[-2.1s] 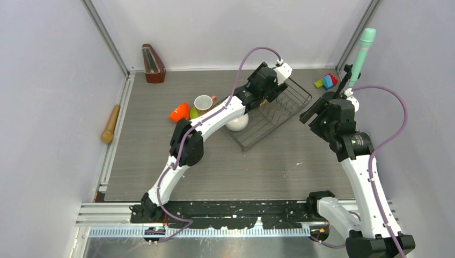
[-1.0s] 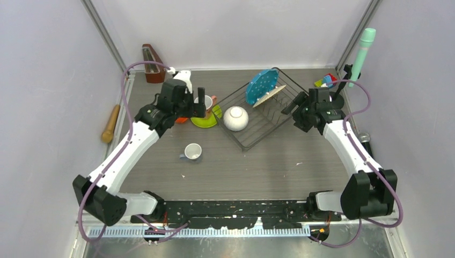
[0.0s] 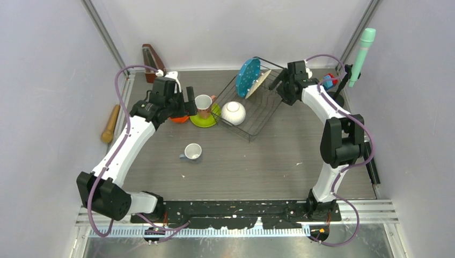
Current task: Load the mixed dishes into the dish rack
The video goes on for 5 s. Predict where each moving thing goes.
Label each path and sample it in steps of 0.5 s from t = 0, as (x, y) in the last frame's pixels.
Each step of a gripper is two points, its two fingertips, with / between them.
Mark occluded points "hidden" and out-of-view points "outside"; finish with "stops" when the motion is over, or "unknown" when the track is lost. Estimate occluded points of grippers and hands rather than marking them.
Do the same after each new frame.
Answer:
pink mug: (205, 105) (205, 105) (205, 105) (205, 105) (205, 105) (205, 105) (205, 105) (203, 103) (205, 94) (215, 79) (230, 68)
robot's left gripper: (177, 112)/(197, 109) (188, 113)/(205, 110) (186, 112)/(204, 109) (180, 112)/(199, 109) (176, 113)/(195, 109) (186, 116)/(202, 110) (188, 110)/(201, 104) (195, 108)/(196, 107) (184, 91)/(185, 91) (201, 80)/(201, 79) (217, 71)/(217, 70)
robot's right gripper: (269, 89)/(281, 100) (274, 93)/(286, 104) (278, 80)/(289, 89) (271, 86)/(281, 93) (255, 78)/(266, 85) (259, 82)/(271, 89) (265, 91)/(277, 98) (267, 101)/(279, 108) (263, 97)/(276, 105) (250, 92)/(262, 101) (250, 92)/(260, 100)

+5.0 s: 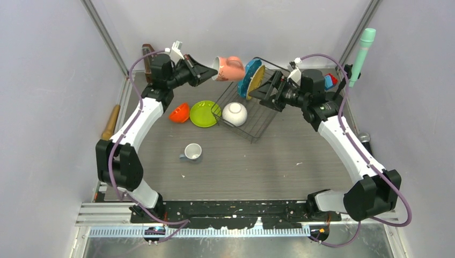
pink mug: (230, 68) (233, 69) (236, 75) (240, 78) (243, 76) (247, 77) (251, 80) (280, 71) (287, 76) (286, 79) (284, 82)
robot's left gripper: (216, 72)/(216, 71) (218, 68)/(219, 68) (224, 68)/(224, 69) (229, 70)/(229, 71) (232, 70)/(232, 70) (234, 68)/(234, 68) (231, 64)/(233, 69) (219, 80)/(232, 82) (221, 107)/(235, 109) (219, 111)/(233, 113) (219, 112)/(233, 114)
robot's right gripper: (250, 93)/(260, 101) (259, 76)/(264, 97) (257, 71)/(257, 95) (248, 65)/(247, 90) (246, 64)/(243, 89) (244, 68)/(242, 85) (251, 70)/(249, 89) (283, 61)/(291, 76) (287, 67)/(300, 76) (283, 67)/(296, 75) (281, 72)/(294, 79)

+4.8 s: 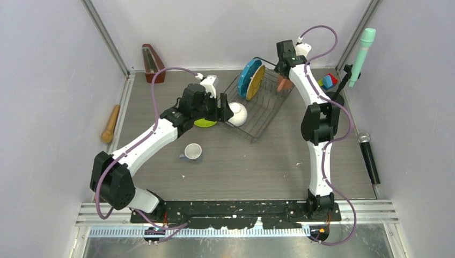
robot's left gripper: (219, 112)/(233, 114) (219, 113)/(233, 115) (219, 114)/(232, 116) (219, 115)/(232, 117) (219, 115)/(232, 117) (219, 116)/(233, 118) (219, 116)/(233, 119) (219, 117)/(232, 119) (219, 117)/(232, 120) (218, 118)/(231, 121) (207, 117)/(223, 119)
robot's right gripper: (282, 71)/(295, 78) (279, 76)/(293, 81) (280, 75)/(293, 82) (281, 75)/(293, 83) (281, 75)/(293, 83) (278, 73)/(292, 84) (283, 67)/(299, 77) (288, 77)/(289, 77) (286, 75)/(286, 75) (288, 73)/(288, 73) (287, 70)/(294, 74)

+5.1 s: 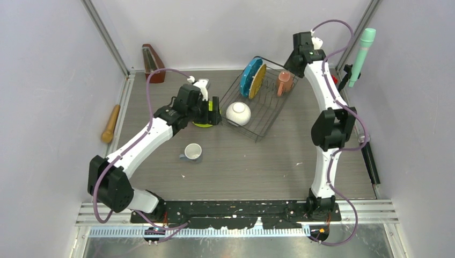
black wire dish rack: (258, 98) (258, 98) (258, 98) (259, 101) (260, 104) (262, 110) stops
blue dotted plate: (252, 77) (252, 77) (252, 77) (254, 80) (256, 83) (259, 88) stops
yellow and cream plate: (258, 81) (258, 81) (258, 81) (259, 84) (261, 87) (267, 94) stops
white bowl: (238, 113) (238, 113) (238, 113) (238, 116) (238, 119) (240, 125) stops
pink mug: (285, 83) (285, 83) (285, 83) (287, 87) (288, 91) (291, 98) (291, 98) (291, 98) (291, 98) hidden (292, 98)
orange bowl: hidden (180, 113) (180, 113) (180, 113) (180, 113) (180, 113) (179, 113) (175, 115) (174, 109) (205, 96) (227, 91)
robot's left gripper: (204, 116)/(221, 118) (179, 117)/(200, 114) (169, 123)/(191, 118) (169, 125)/(191, 120) (174, 125)/(195, 120) (169, 116)/(190, 111) (171, 110)/(190, 111) (182, 113)/(187, 113) (182, 105)/(183, 105) (205, 88)/(205, 87) (229, 83)/(229, 82)
robot's right gripper: (288, 69)/(296, 74) (280, 91)/(297, 103) (278, 100)/(292, 110) (280, 111)/(283, 113) (279, 120)/(280, 120) (279, 118)/(290, 131) (283, 114)/(297, 127) (283, 113)/(298, 126) (273, 111)/(289, 122) (238, 108)/(252, 109) (226, 109)/(244, 102)

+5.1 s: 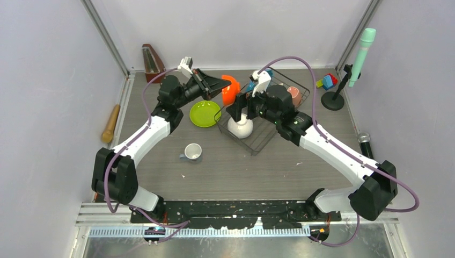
orange bowl: (230, 90) (231, 90) (233, 92) (240, 101) (252, 113) (260, 122) (265, 125) stops
robot's left gripper: (229, 82)/(230, 82) (231, 83)/(231, 82) (231, 83)/(231, 82) (230, 94)/(234, 85) (213, 101)/(221, 91) (203, 107)/(216, 101) (199, 108)/(212, 102) (198, 109)/(212, 102) (195, 108)/(210, 102) (190, 107)/(205, 102) (184, 114)/(199, 107)
robot's right gripper: (227, 109)/(245, 101) (222, 101)/(240, 92) (225, 97)/(239, 90) (233, 107)/(248, 99) (249, 120)/(264, 112) (253, 123)/(265, 113) (259, 130)/(269, 119) (256, 136)/(269, 121) (253, 134)/(268, 123) (266, 109)/(268, 108) (267, 114)/(269, 114)

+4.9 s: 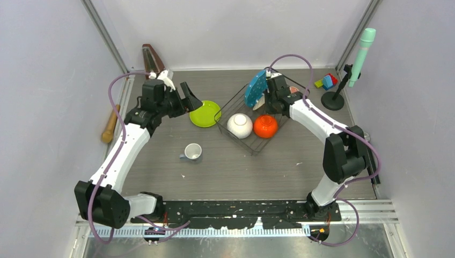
green plate: (205, 114) (205, 114) (205, 114) (205, 113) (205, 112) (209, 103) (218, 101) (242, 105) (257, 104) (264, 100) (269, 96)
robot's left gripper: (186, 109)/(201, 103) (181, 118)/(197, 110) (180, 120)/(194, 112) (188, 120)/(197, 115) (193, 115)/(194, 115) (186, 98)/(187, 98) (198, 100)/(199, 100) (227, 100)/(228, 100) (244, 98)/(245, 99) (261, 91)/(261, 92) (262, 87)/(262, 88)
robot's right gripper: (268, 110)/(270, 110) (267, 125)/(269, 125) (278, 106)/(282, 106) (281, 96)/(284, 97) (281, 98)/(283, 99) (291, 96)/(292, 97) (275, 91)/(275, 91) (263, 84)/(263, 84) (268, 82)/(268, 82) (289, 84)/(289, 84) (315, 96)/(315, 96)

